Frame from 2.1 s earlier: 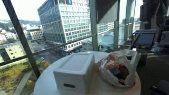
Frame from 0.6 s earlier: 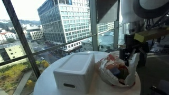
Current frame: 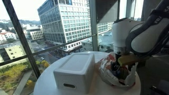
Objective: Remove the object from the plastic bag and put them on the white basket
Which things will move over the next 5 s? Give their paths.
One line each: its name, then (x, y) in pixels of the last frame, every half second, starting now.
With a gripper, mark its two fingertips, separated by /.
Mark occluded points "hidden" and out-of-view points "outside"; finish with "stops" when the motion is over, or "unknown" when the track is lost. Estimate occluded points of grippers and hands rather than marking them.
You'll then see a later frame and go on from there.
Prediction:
red plush radish with green leaves: (123, 72) (123, 72) (122, 73) (122, 74) (123, 73) (123, 64) (116, 56) (98, 58) (81, 60) (72, 62) (73, 63)
white plastic bag with red print: (119, 69) (118, 69) (117, 70) (117, 70) (117, 69) (116, 67) (116, 65) stops
gripper: (129, 70)/(117, 74) (128, 70)/(117, 73) (125, 70)/(115, 72) (122, 73)/(116, 74) (125, 74)/(124, 74) (126, 64)/(125, 64) (122, 47)/(121, 47) (102, 40)/(101, 40) (83, 56)/(82, 56) (72, 60)/(71, 60) (74, 61)/(71, 62)

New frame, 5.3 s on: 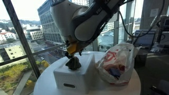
pink cloth: (114, 69) (114, 69) (114, 69) (114, 69) (114, 70) (114, 70) (114, 71) (115, 68) (114, 58) (102, 59) (92, 63)
blue fabric item: (115, 72) (115, 72) (115, 72) (116, 73) (116, 73) (116, 73) (117, 72) (118, 61) (115, 43) (102, 34) (85, 39)
white plastic bag with red print: (118, 64) (118, 65) (117, 65) (116, 66) (116, 67) (116, 67) (116, 67) (117, 66) (117, 65) (119, 65) (119, 65)
gripper: (80, 55)/(74, 59) (105, 47)/(96, 54) (126, 60)/(116, 67) (122, 69)/(111, 73) (120, 69)/(110, 72) (117, 71)/(110, 73) (118, 71)/(115, 72) (118, 60)/(116, 61) (117, 43)/(114, 44) (101, 32)/(98, 33) (82, 34)/(79, 36)

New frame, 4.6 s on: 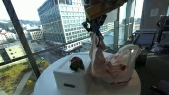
pink cloth: (99, 60) (90, 64) (91, 69) (91, 70) (91, 70) (91, 70) (91, 70) (91, 70) (91, 71) (92, 70) (93, 70)
blue fabric item: (98, 33) (82, 40) (79, 50) hidden hidden hidden hidden hidden hidden hidden hidden
gripper: (97, 32)/(94, 33) (80, 36)/(77, 38) (76, 48)/(75, 49) (74, 45)/(68, 48) (80, 37)/(70, 44) (95, 50)/(85, 57) (106, 68)/(98, 78) (103, 66)/(95, 76) (100, 70)/(94, 77) (100, 73)/(97, 75) (96, 58)/(96, 59)

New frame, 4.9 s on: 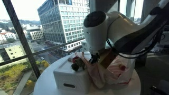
pink cloth: (93, 70) (92, 69) (92, 70) (92, 70) (93, 70) (93, 70) (92, 68) (90, 61) (86, 53) (74, 55) (76, 54)
gripper: (97, 61)/(97, 61) (91, 47)/(91, 48) (101, 61)/(95, 67) (98, 68)/(91, 78) (99, 70)/(95, 81) (99, 73)/(97, 78) (99, 71)/(98, 72) (97, 58)/(97, 59) (87, 41)/(86, 42) (71, 42)/(69, 44) (79, 37)/(72, 43)

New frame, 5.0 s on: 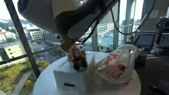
red plush radish with green leaves: (79, 64) (79, 64) (76, 66) (76, 70) (76, 72) stops
pink cloth: (76, 54) (74, 55) (68, 62) (67, 65) stops
white plastic bag with red print: (118, 65) (118, 65) (118, 65) (118, 65) (118, 66) (117, 67) (116, 68) stops
gripper: (79, 37)/(72, 43) (92, 33)/(82, 40) (112, 36)/(100, 43) (129, 52)/(116, 58) (127, 60)/(115, 66) (127, 63)/(116, 70) (124, 66)/(115, 71) (122, 68)/(113, 71) (121, 64)/(112, 66) stops

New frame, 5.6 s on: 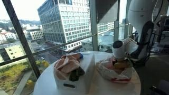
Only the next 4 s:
small toy with purple ball end: hidden hidden (123, 67) (121, 64) (113, 52) (103, 51) (88, 58) (85, 60) (85, 60)
white plastic bag with red print: (115, 69) (116, 69) (117, 68) (120, 69) (121, 67) stops
gripper: (125, 65)/(116, 66) (123, 66)/(119, 66) (127, 68)/(123, 68) (123, 65)/(118, 65) (115, 54)/(110, 55) (105, 54)/(100, 54) (91, 59)/(86, 59) (89, 57)/(82, 58) (96, 51)/(86, 53)

